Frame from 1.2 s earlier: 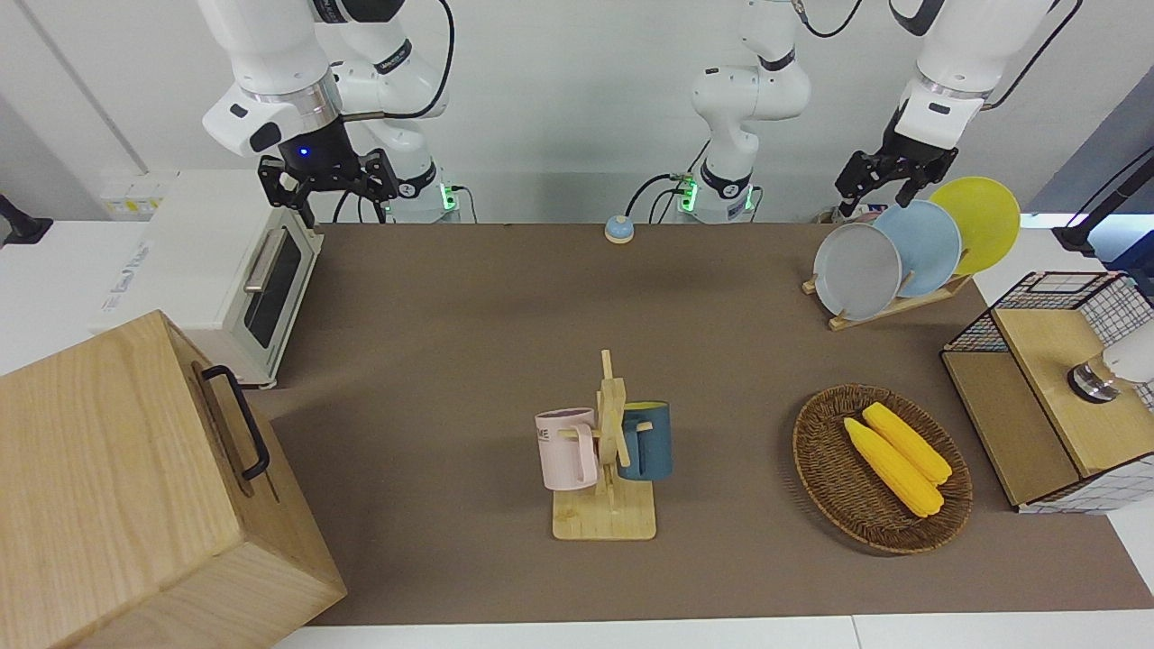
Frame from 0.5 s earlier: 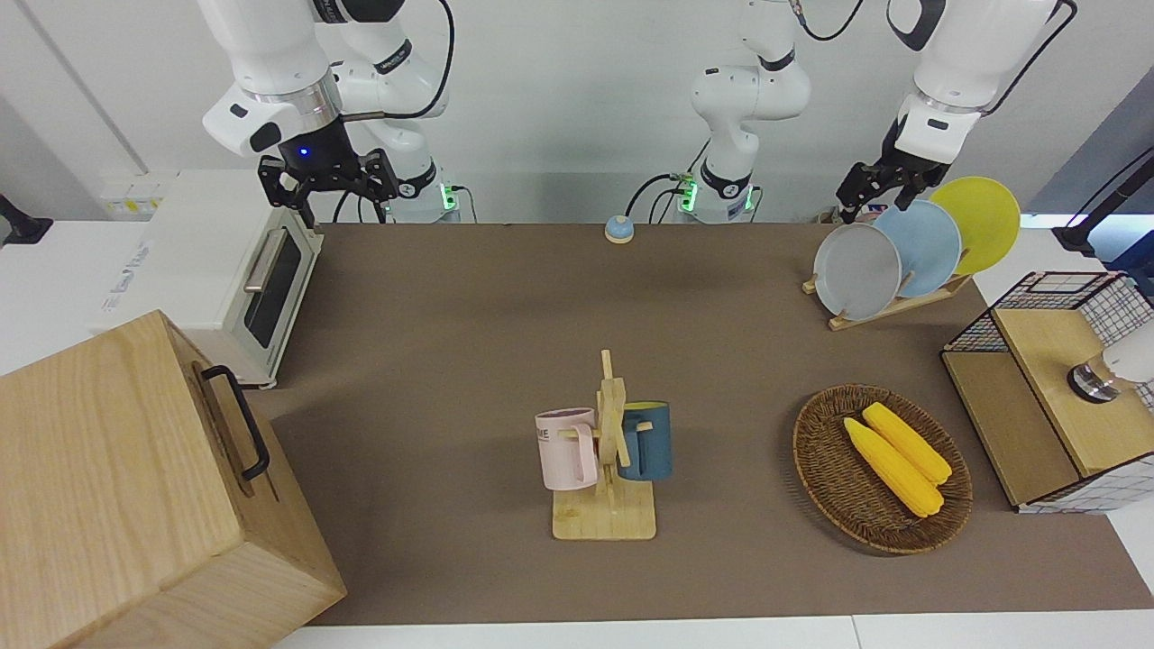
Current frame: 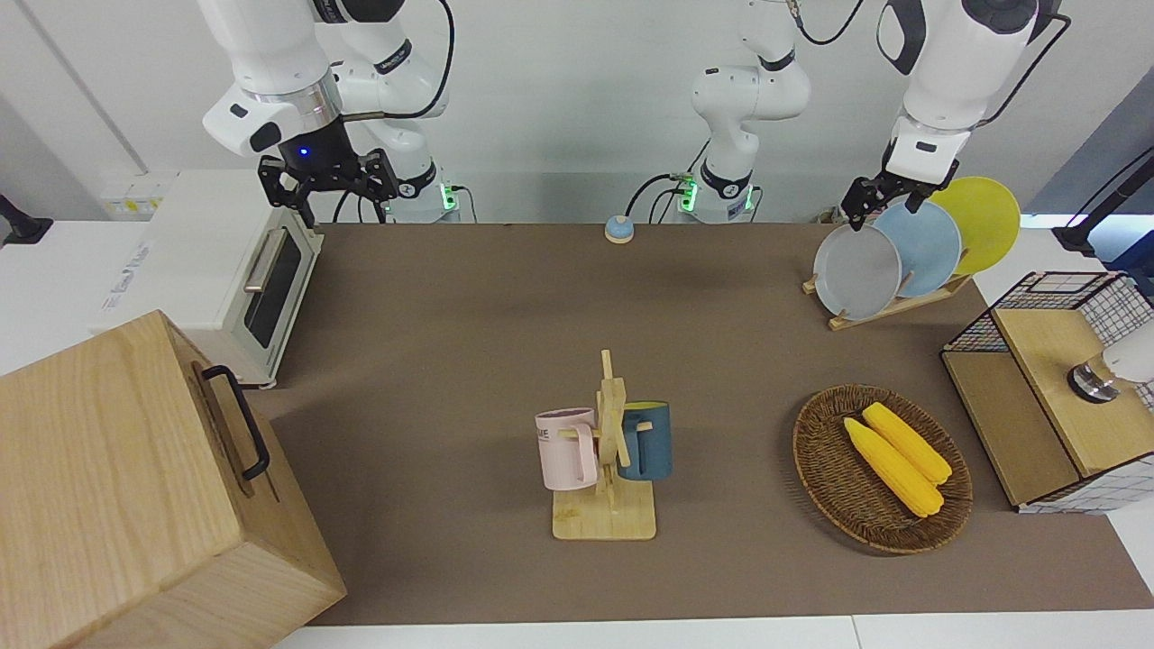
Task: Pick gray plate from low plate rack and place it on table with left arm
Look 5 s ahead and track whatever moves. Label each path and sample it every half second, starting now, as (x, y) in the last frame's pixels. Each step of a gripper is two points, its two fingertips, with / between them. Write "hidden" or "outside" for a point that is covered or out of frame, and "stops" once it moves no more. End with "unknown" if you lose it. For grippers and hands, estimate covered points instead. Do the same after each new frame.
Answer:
gray plate: (856, 272) (856, 272) (856, 272) (856, 272) (856, 272) (856, 272) (862, 272) (865, 262) (836, 253) (796, 260) (757, 275)
robot's left gripper: (856, 226)/(908, 209) (851, 237)/(901, 219) (856, 245)/(907, 227) (867, 250)/(918, 231) (879, 255)/(907, 245) (892, 251)/(895, 249) (898, 250)/(901, 249) (902, 239)/(905, 237) (897, 227)/(899, 226) (820, 233)/(822, 233) (791, 258)/(794, 258)

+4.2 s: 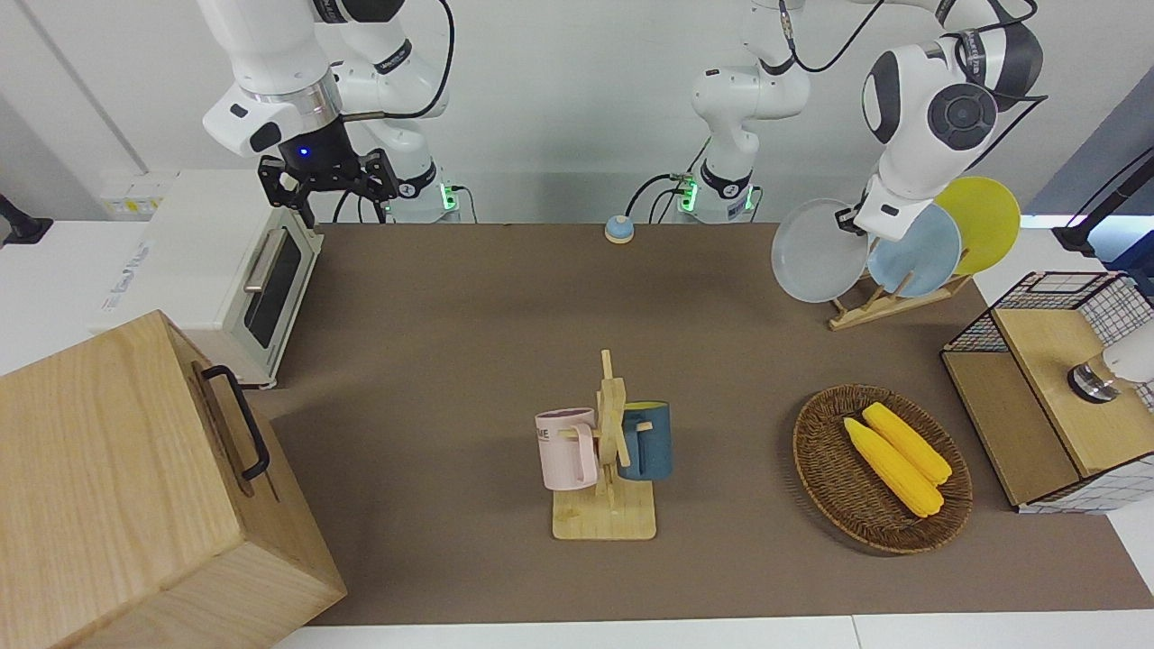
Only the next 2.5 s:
gray plate: (819, 251) (780, 266) (742, 282) (715, 291) (709, 294) (703, 302)
robot's left gripper: (866, 229)/(869, 228) (804, 242)/(807, 242) (771, 274)/(773, 274) (756, 277)/(758, 277) (751, 280)/(754, 280) (741, 280)/(765, 279)

